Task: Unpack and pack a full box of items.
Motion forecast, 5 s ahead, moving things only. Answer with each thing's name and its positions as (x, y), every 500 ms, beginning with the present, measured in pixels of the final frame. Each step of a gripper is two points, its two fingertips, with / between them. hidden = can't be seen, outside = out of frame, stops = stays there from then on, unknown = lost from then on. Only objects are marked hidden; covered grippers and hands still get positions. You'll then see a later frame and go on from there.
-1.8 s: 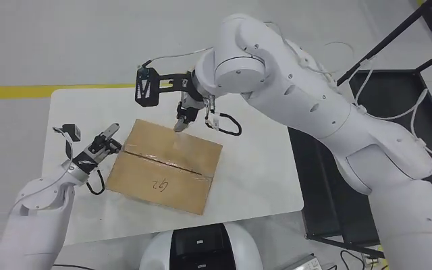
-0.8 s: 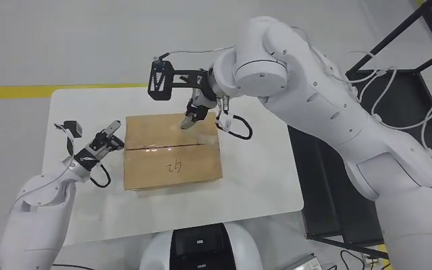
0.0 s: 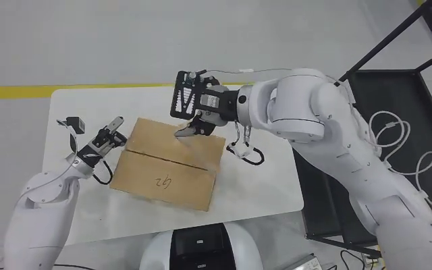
clear packing tape strip: (199, 154) (204, 158) (209, 178) (212, 184) (202, 177) (180, 172) (163, 178) stops
robot's left gripper: (126, 133)/(121, 118) (125, 132)/(120, 118) (127, 133)/(123, 119) (127, 134)/(123, 119) (127, 134)/(122, 119) (123, 133)/(117, 118) (107, 126)/(96, 110) (90, 126)/(63, 116) (103, 143)/(75, 129) (114, 161)/(94, 148) (109, 156)/(75, 149)
robot's right gripper: (177, 138)/(188, 76) (212, 133)/(226, 83) (232, 182)/(238, 138) (220, 197)/(209, 153) (185, 166)/(176, 132) (147, 156)/(147, 115) (154, 148)/(159, 106) (192, 207)/(174, 160) (174, 199)/(162, 152) (175, 210)/(164, 162) (177, 216)/(166, 168)

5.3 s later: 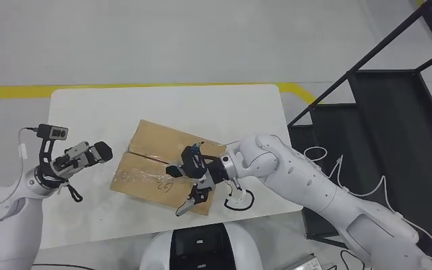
clear packing tape strip: (163, 178) (163, 178) (163, 178) (163, 178) (163, 178) (163, 176) (165, 172) (167, 168) stops
robot's left gripper: (112, 147)/(84, 145) (122, 156)/(107, 160) (115, 163)/(113, 168) (114, 163)/(120, 174) (119, 171)/(119, 173) (119, 171)/(119, 171) (121, 161)/(121, 161) (120, 157)/(120, 157) (119, 155)/(119, 155) (117, 153)/(117, 153) (117, 150)/(117, 150)
robot's right gripper: (178, 217)/(167, 170) (178, 216)/(168, 170) (178, 216)/(168, 170) (178, 216)/(168, 170) (178, 216)/(168, 170) (178, 216)/(168, 170) (178, 216)/(168, 170) (180, 185)/(181, 146) (171, 172)/(172, 146) (182, 187)/(182, 144) (185, 188)/(185, 146)

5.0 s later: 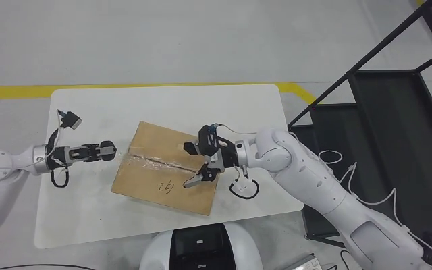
robot's left gripper: (117, 150)/(117, 150) (116, 139)/(116, 139) (126, 144)/(103, 146) (146, 159)/(127, 160) (137, 144)/(115, 141) (121, 143)/(90, 142) (133, 150)/(102, 151) (105, 138)/(71, 138) (82, 141)/(37, 142) (89, 148)/(44, 149) (90, 148)/(46, 149)
robot's right gripper: (185, 188)/(185, 146) (185, 191)/(185, 149) (174, 194)/(174, 161) (169, 189)/(179, 164) (167, 183)/(182, 170) (179, 182)/(194, 174) (202, 178)/(208, 175) (172, 164)/(177, 162) (148, 160)/(159, 161) (125, 157)/(141, 156) (112, 154)/(128, 153)

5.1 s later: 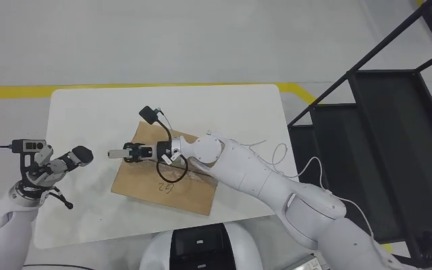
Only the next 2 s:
robot's left gripper: (90, 148)/(46, 149) (98, 146)/(56, 145) (102, 147)/(62, 145) (103, 144)/(62, 142) (109, 140)/(72, 138)
robot's right gripper: (109, 154)/(124, 153) (145, 158)/(156, 156) (173, 164)/(183, 165) (205, 155)/(203, 146) (262, 143)/(254, 132)

